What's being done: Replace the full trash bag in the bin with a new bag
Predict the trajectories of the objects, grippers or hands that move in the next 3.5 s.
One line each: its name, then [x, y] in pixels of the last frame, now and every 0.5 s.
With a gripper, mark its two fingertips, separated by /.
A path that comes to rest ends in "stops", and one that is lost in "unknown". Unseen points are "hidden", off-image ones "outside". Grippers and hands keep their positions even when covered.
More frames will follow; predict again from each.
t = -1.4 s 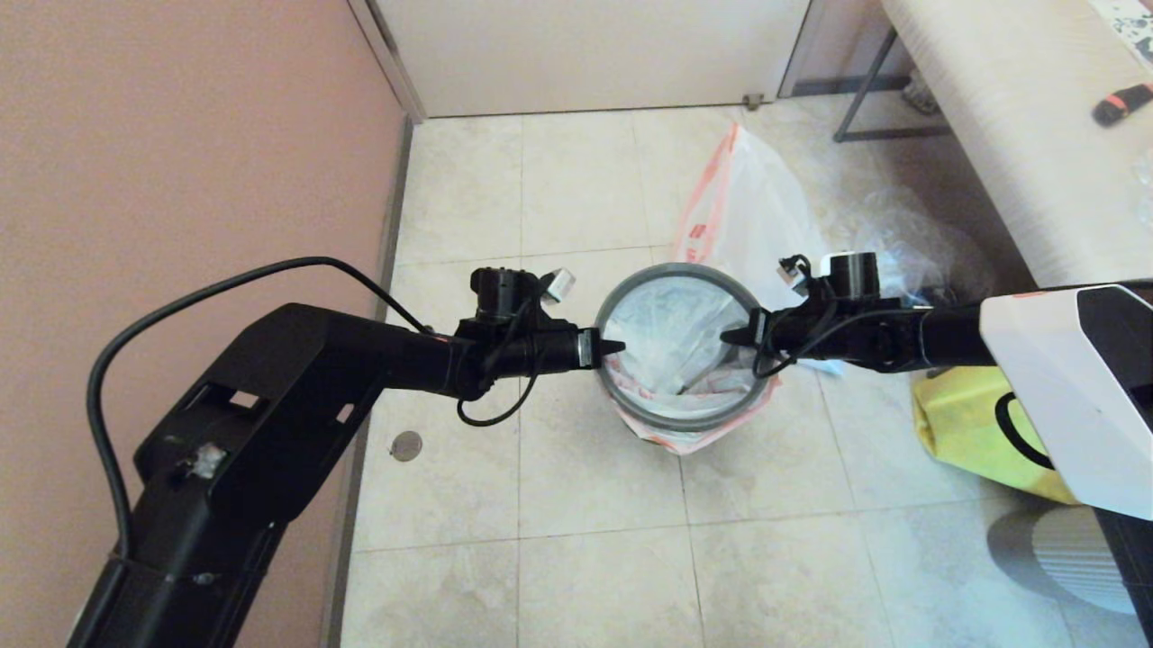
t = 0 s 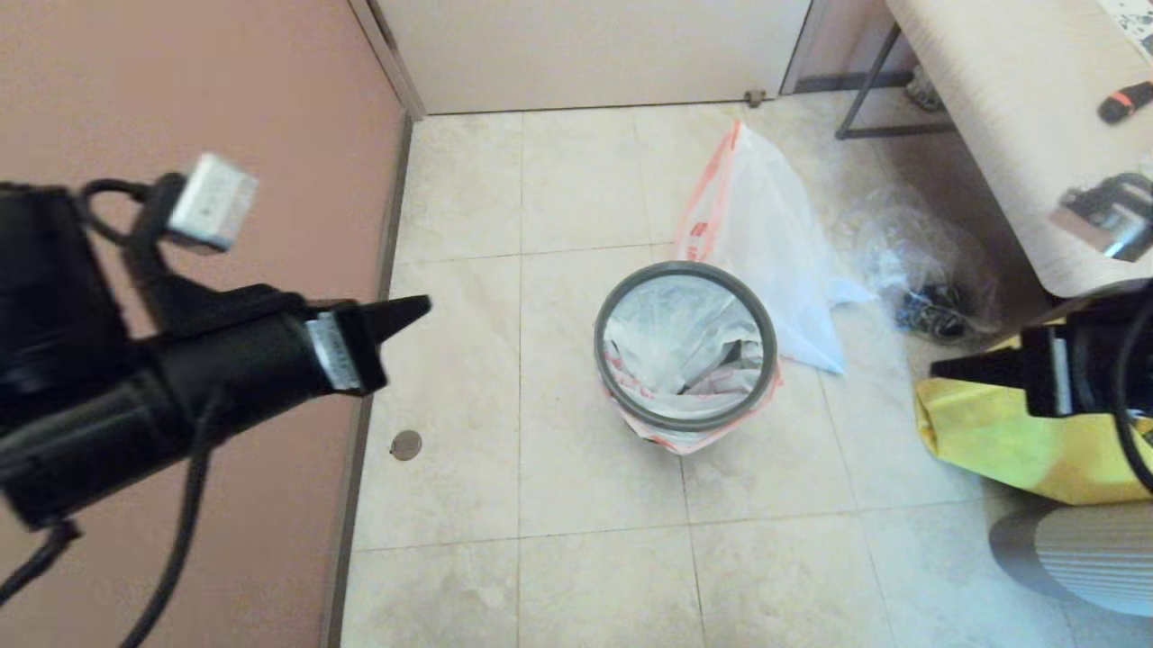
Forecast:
robot's left gripper: [418, 304]/[420, 304] [89, 436]/[91, 436] outside outside outside stops
robot's right gripper: [941, 363]/[942, 363] outside outside outside outside outside outside outside

